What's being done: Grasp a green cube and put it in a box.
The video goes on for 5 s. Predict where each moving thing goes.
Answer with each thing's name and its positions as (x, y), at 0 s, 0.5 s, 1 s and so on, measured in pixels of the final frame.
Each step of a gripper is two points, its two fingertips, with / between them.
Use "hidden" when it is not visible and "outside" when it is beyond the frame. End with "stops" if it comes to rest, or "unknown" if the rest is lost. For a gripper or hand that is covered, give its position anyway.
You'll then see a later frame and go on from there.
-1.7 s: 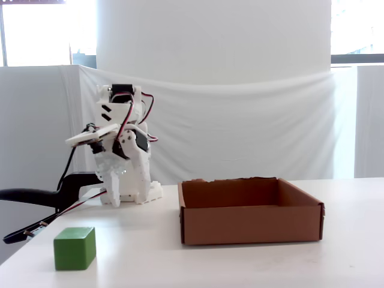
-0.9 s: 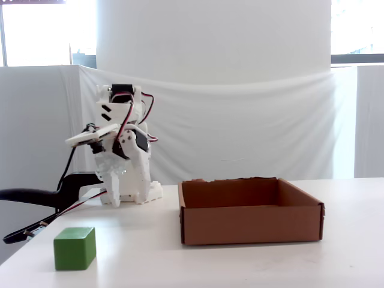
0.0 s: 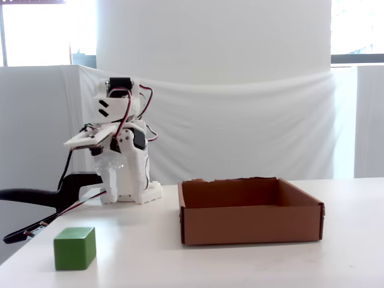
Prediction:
green cube: (75, 248) (75, 248) (75, 248) (75, 248) (75, 248) (76, 249) (106, 218) (153, 181) (205, 173) (209, 196) (209, 205)
white robot gripper: (113, 202)/(139, 202) (87, 210)/(123, 210) (61, 217)/(108, 218) (52, 234)/(104, 235) (56, 253)/(101, 254) (57, 258)/(97, 260) (88, 229)/(127, 229) (137, 192)/(174, 190) (190, 182)/(222, 179) (196, 204)/(223, 202) (191, 199)/(222, 195)

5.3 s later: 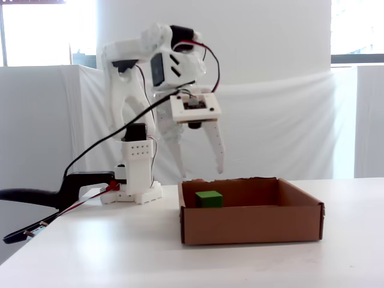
white robot gripper: (184, 177)/(220, 172) (115, 181)/(149, 179) (114, 204)/(143, 203) (111, 208)/(140, 206) (111, 208)/(140, 206) (111, 208)/(141, 205) stops

